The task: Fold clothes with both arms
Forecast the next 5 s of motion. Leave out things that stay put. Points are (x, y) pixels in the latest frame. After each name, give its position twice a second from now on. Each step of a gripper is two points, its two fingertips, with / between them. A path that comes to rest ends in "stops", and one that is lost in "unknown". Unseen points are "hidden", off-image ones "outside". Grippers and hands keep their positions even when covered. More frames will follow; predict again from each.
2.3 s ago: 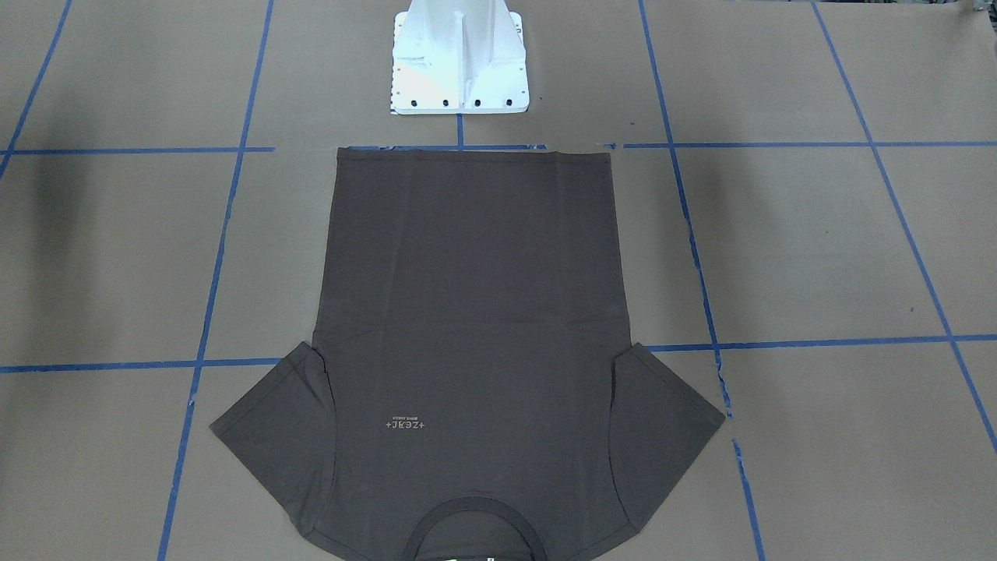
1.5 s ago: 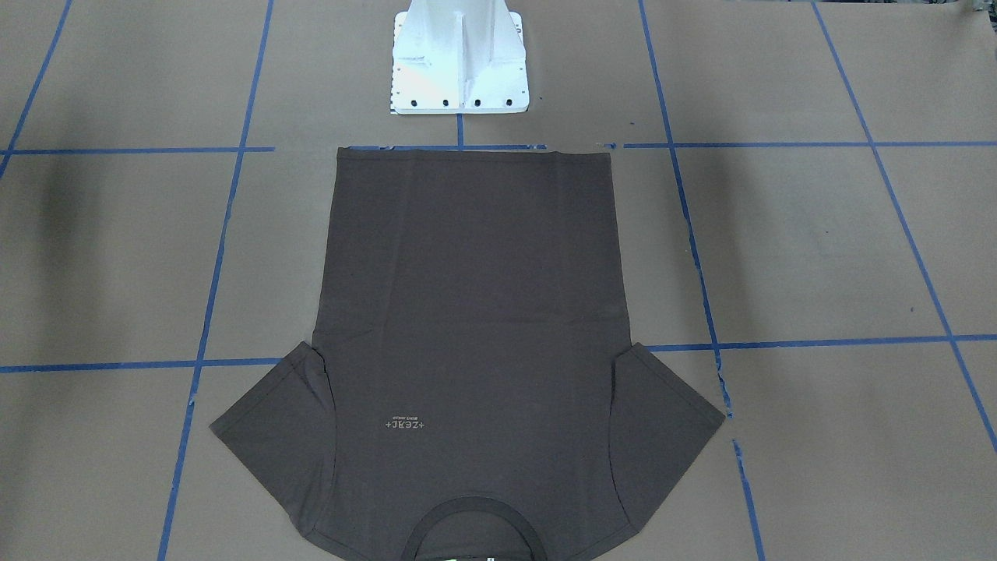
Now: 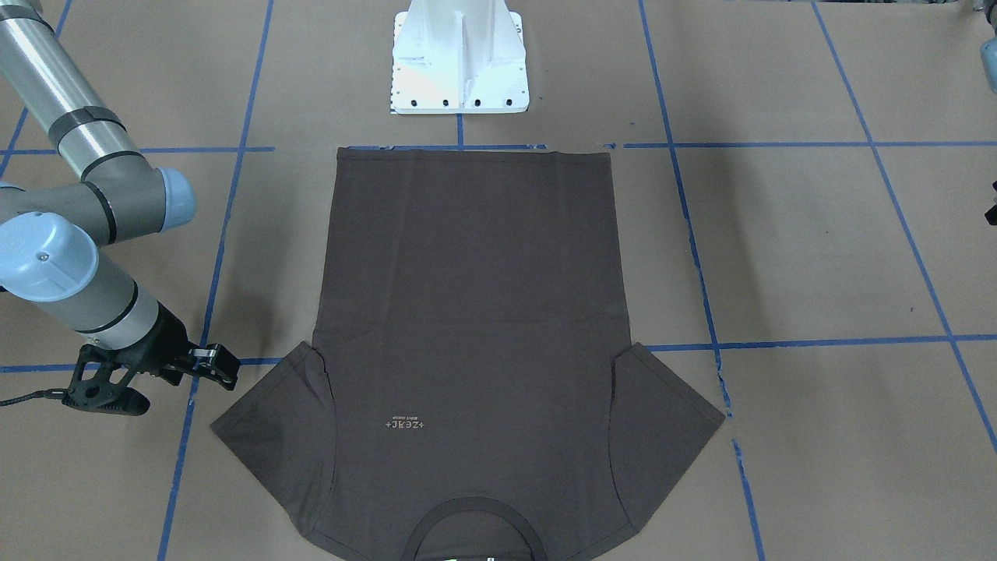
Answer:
robot's left gripper: outside/(989, 223) outside/(984, 222) outside/(982, 222) outside/(980, 222) outside/(980, 223) outside/(980, 223) outside/(972, 218) outside/(943, 222) (868, 285)/(815, 269) (740, 332)/(689, 325) (737, 395)/(690, 395)
robot's right gripper: (232, 384)/(181, 380) (239, 409)/(197, 402) (238, 425)/(196, 417) (236, 433)/(196, 424) (229, 435)/(211, 431) (234, 434)/(233, 434) (324, 429)/(323, 429) (381, 429)/(380, 429) (402, 442)/(366, 431) (403, 415)/(345, 401) (378, 394)/(322, 382)

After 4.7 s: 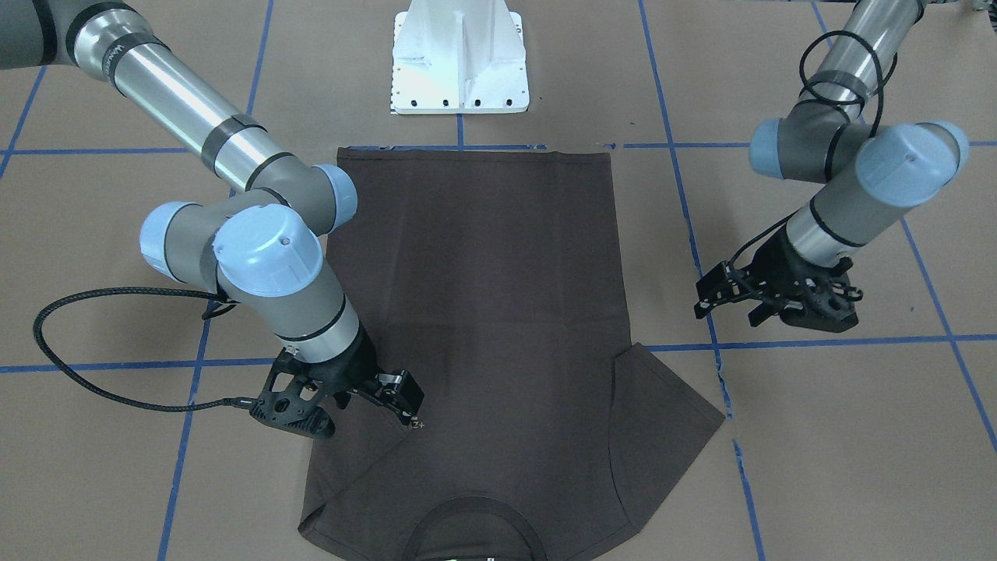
robot's left gripper: (732, 356)/(683, 351) (740, 406)/(695, 406) (738, 418)/(702, 419) (734, 421)/(704, 421) (728, 423)/(705, 423) (706, 427)/(705, 427) (719, 425)/(704, 425) (728, 423)/(699, 424) (725, 421)/(697, 422) (724, 420)/(698, 421) (706, 421)/(705, 421)
robot's right gripper: (394, 404)/(337, 391) (373, 390)/(317, 378) (369, 386)/(314, 375) stops

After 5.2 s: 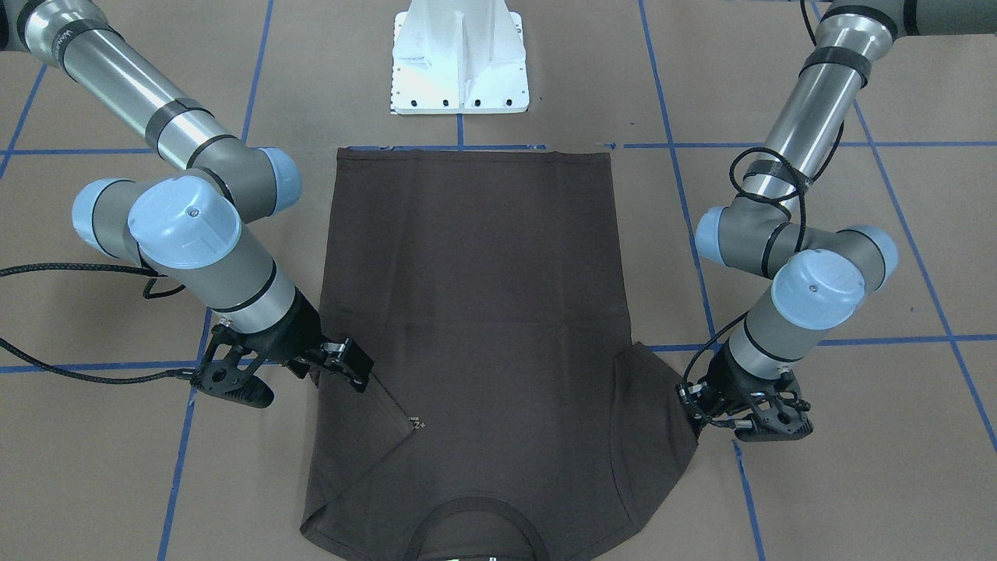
robot's left gripper: (696, 423)/(694, 423) (595, 407)/(594, 407) (553, 403)/(550, 403) (550, 375)/(516, 380) (553, 310)/(520, 310) (546, 298)/(514, 298) (543, 295)/(510, 294) (549, 295)/(516, 295) (554, 281)/(521, 280) (597, 200)/(568, 198) (599, 164)/(576, 166)
robot's right gripper: (363, 387)/(309, 375) (357, 384)/(303, 373) (349, 383)/(295, 371) (359, 335)/(308, 325) (372, 192)/(330, 185) (361, 169)/(330, 158) (355, 159)/(328, 148) (350, 158)/(334, 152) (347, 152)/(346, 152) stops

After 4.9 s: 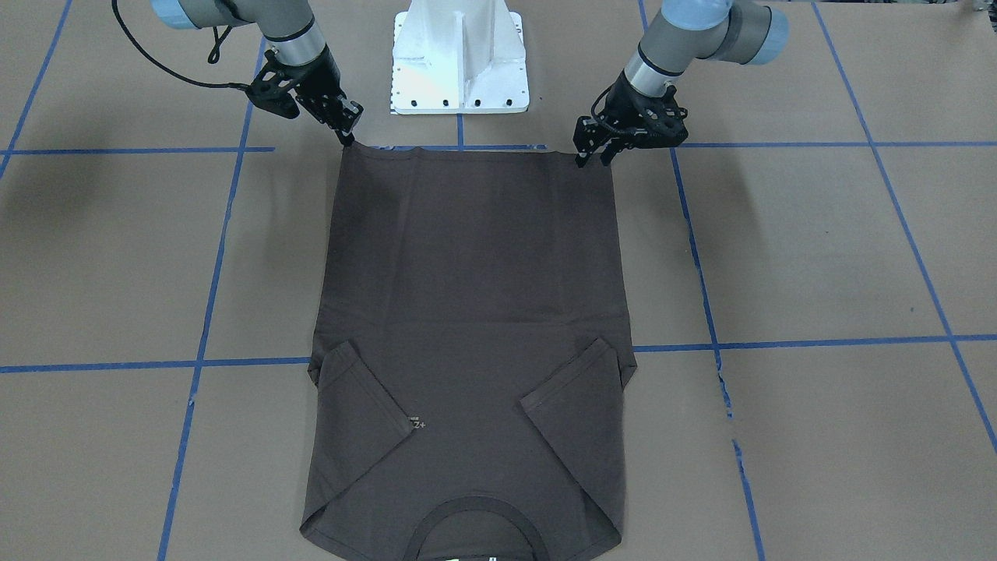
dark brown T-shirt: (470, 362) (470, 362) (470, 362) (470, 362) (470, 362) (470, 362) (470, 362) (467, 325) (463, 296) (465, 319) (466, 339)
robot's left gripper: (600, 166)/(577, 167) (602, 159)/(580, 163) (607, 159)/(584, 164) (610, 161)/(587, 166) (611, 161)/(588, 166) (611, 161)/(591, 166) (601, 162)/(598, 163) (586, 133)/(585, 133) (563, 57)/(563, 57) (585, 126)/(585, 126) (613, 243)/(613, 243)
robot's right gripper: (350, 145)/(349, 145) (348, 146)/(347, 145) (347, 146)/(347, 146) (346, 147)/(346, 146) (346, 149)/(345, 148) (345, 150)/(344, 150) (345, 150)/(344, 150) (334, 135)/(334, 134) (322, 83)/(321, 83) (331, 167)/(330, 167) (306, 300)/(305, 299)

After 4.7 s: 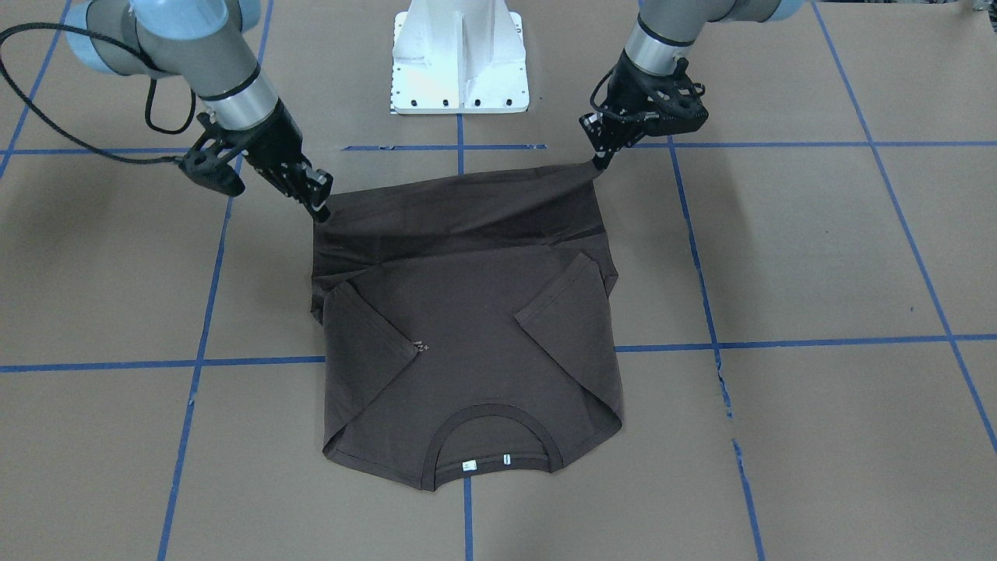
dark brown T-shirt: (466, 327) (466, 346) (467, 354) (467, 355) (467, 355) (467, 355) (467, 355) (467, 355) (467, 355) (466, 353) (453, 332)
robot's left gripper: (597, 168)/(596, 168) (623, 276)/(623, 276) (641, 358)/(641, 359) (654, 379)/(629, 386) (656, 382)/(630, 389) (659, 378)/(632, 385) (660, 375)/(630, 382) stops
robot's right gripper: (325, 215)/(324, 215) (300, 337)/(299, 336) (309, 401)/(308, 401) (336, 420)/(321, 413) (345, 361)/(308, 345) (341, 303)/(305, 288) (343, 278)/(311, 262) (329, 268)/(301, 253) (321, 262)/(315, 259) (323, 257)/(323, 256) (310, 213)/(309, 213)

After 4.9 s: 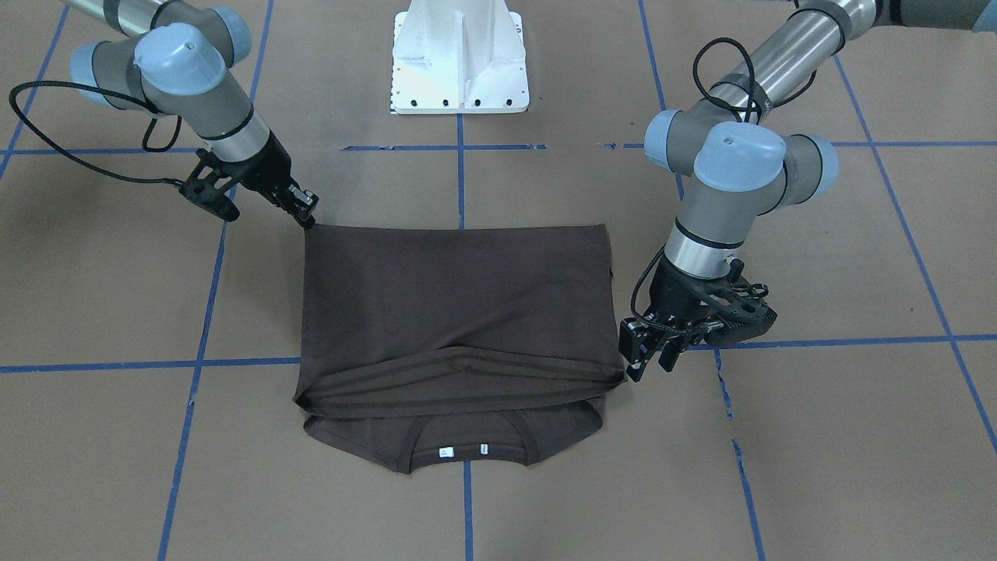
dark brown T-shirt: (458, 341) (417, 254) (379, 173) stops
robot's left gripper: (663, 371)/(633, 380) (656, 364)/(626, 372) (633, 341)/(602, 346) (610, 271)/(581, 275) (552, 190)/(528, 198) (536, 150)/(514, 160) (541, 151)/(520, 161) (545, 157)/(525, 167) (547, 162)/(526, 171) stops
robot's right gripper: (310, 224)/(310, 224) (326, 100)/(325, 100) (334, 30)/(332, 30) (346, 56)/(317, 45) (306, 132)/(268, 118) (294, 169)/(255, 157) stops

